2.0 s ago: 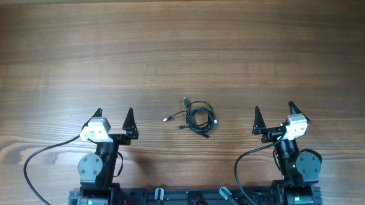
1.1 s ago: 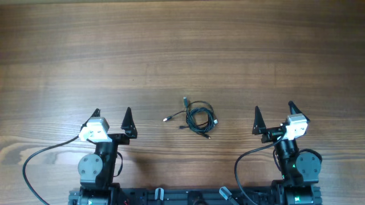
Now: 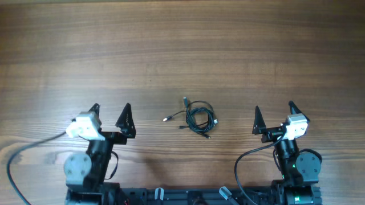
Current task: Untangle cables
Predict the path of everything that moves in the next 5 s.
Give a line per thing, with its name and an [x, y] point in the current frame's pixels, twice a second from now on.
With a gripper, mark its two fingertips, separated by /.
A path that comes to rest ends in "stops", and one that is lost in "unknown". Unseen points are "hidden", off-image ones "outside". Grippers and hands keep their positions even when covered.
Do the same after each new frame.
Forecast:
tangled black cable bundle: [197, 118] [197, 118] [197, 118] [198, 118] [195, 116] [186, 112] [177, 108] [165, 101] [155, 85] [156, 72] [153, 83]
robot's left gripper: [99, 104]/[128, 104] [137, 94]/[162, 90] [173, 118]/[198, 112] [185, 123]/[200, 115] [186, 117]/[186, 117] [155, 108]/[169, 101] [168, 128]/[179, 120] [140, 101]/[140, 101] [163, 87]/[163, 86] [149, 93]/[149, 93] [147, 111]/[158, 97]

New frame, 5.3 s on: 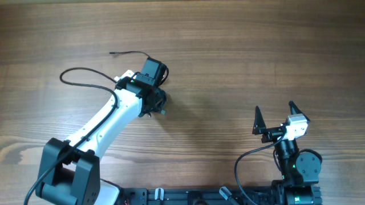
tangled black cable bundle: [152, 90] [155, 90] [158, 89] [169, 91] [186, 96] [186, 96] [186, 96] [185, 95] [184, 95] [177, 92] [164, 92]
robot's left gripper: [141, 106]/[152, 96] [152, 95]/[169, 85] [161, 96]/[166, 95] [170, 84]/[170, 84] [173, 82]/[186, 59] [174, 67]/[187, 81] [183, 84]/[186, 89] [173, 83]/[173, 83] [167, 86]/[180, 82] [180, 89]/[180, 89] [153, 81]/[154, 81]

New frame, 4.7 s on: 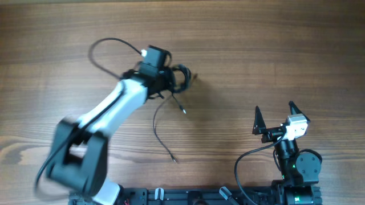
tangled black cable bundle: [174, 90] [157, 93] [154, 94] [163, 93] [171, 94] [174, 94] [174, 95] [166, 94] [177, 94] [188, 96] [190, 98]
robot's left gripper: [168, 80]/[168, 79] [146, 91]/[146, 91] [140, 95]/[140, 95] [151, 96]/[151, 96] [163, 101]/[163, 101] [165, 99]/[165, 99] [169, 99]/[169, 98] [144, 96]/[145, 95] [166, 97]/[166, 96] [180, 94]/[180, 94] [162, 86]/[162, 86]
robot's right gripper: [257, 106]/[289, 102] [258, 106]/[289, 101] [246, 109]/[255, 110] [212, 91]/[219, 87] [169, 106]/[179, 103] [168, 103]/[178, 103] [169, 106]/[169, 106] [176, 107]/[177, 107] [176, 101]/[176, 101] [185, 92]/[188, 93] [209, 75]/[220, 79]

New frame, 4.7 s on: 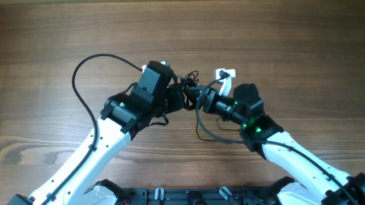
tangled black cable bundle: [190, 96] [190, 99] [192, 101] [198, 102] [196, 102] [198, 104] [202, 108] [207, 111] [214, 105] [219, 97] [216, 99]
robot's left gripper: [182, 97]/[182, 97] [171, 89]/[171, 89] [180, 94]/[180, 94] [188, 99]/[188, 99] [187, 102]/[187, 102] [173, 98]/[173, 98] [190, 108]/[190, 108] [199, 110]/[199, 110] [188, 98]/[203, 104] [203, 99]/[216, 97] [205, 96]/[205, 96]
robot's right gripper: [185, 89]/[193, 91] [209, 83]/[223, 81] [208, 90]/[221, 84] [205, 84]/[221, 78] [239, 76]/[258, 89] [227, 87]/[248, 94] [207, 101]/[218, 90] [208, 107]/[215, 100] [220, 93]/[221, 94] [223, 85]/[223, 87] [222, 85]/[223, 86]

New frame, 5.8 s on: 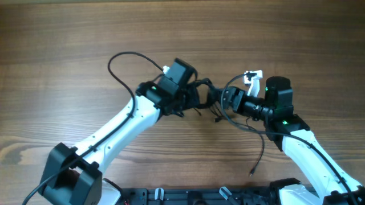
tangled black cable bundle: [210, 102] [205, 93] [203, 88] [202, 89] [200, 93] [197, 97] [200, 91] [212, 92] [209, 91] [201, 93] [209, 100]
robot's left gripper: [194, 100]/[194, 100] [189, 85]/[190, 85] [183, 78]/[183, 78] [180, 76]/[181, 76] [193, 88]/[193, 88] [186, 96]/[186, 96] [193, 88]/[194, 88] [209, 94]/[209, 94] [203, 91]/[203, 91] [191, 86]/[191, 86] [199, 94]/[199, 94]
robot's right gripper: [212, 92]/[225, 98] [208, 101]/[221, 93] [205, 106]/[216, 94] [204, 107]/[204, 107] [195, 107]/[195, 107] [196, 102]/[196, 102] [203, 90]/[203, 90] [205, 89]/[206, 89] [202, 88]/[211, 88] [219, 86]/[229, 89] [219, 89]/[231, 83]

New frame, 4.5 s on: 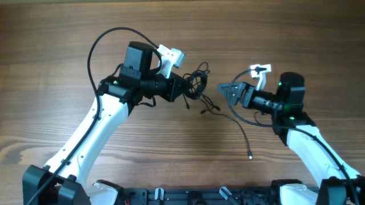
tangled black cable bundle: [201, 93] [209, 100] [212, 106] [208, 104] [202, 94] [201, 90] [200, 91] [209, 99] [218, 97] [209, 92] [201, 91]
robot's left gripper: [191, 86]/[191, 86] [199, 94]/[199, 94] [202, 100]/[202, 100] [197, 97]/[197, 97] [192, 90]/[192, 90] [195, 84]/[195, 84] [188, 78]/[188, 78] [203, 92]/[203, 92] [215, 95]/[215, 95] [207, 87]/[207, 88] [195, 85]/[195, 86]
robot's right gripper: [219, 86]/[229, 89] [219, 89]/[231, 83] [221, 82]/[233, 77] [230, 82]/[241, 77] [223, 101]/[228, 90] [196, 113]/[203, 101] [200, 109]/[200, 109] [211, 89]/[211, 89] [209, 89]/[209, 89] [207, 87]/[214, 87] [226, 79]/[236, 81]

